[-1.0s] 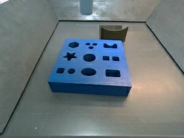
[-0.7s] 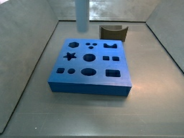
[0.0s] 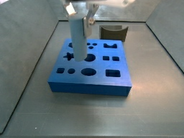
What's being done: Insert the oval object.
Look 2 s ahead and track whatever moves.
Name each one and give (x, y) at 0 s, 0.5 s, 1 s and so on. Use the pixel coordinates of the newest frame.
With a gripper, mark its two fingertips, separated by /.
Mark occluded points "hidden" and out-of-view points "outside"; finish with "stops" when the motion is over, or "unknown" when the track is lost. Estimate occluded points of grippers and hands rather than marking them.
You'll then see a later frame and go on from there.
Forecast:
light blue oval peg: (78, 38) (78, 47) (77, 52) (85, 55) hidden
robot gripper: (88, 36)/(74, 31) (85, 48)/(75, 41) (83, 54)/(77, 45) (89, 59)/(86, 50) (89, 67)/(87, 58)

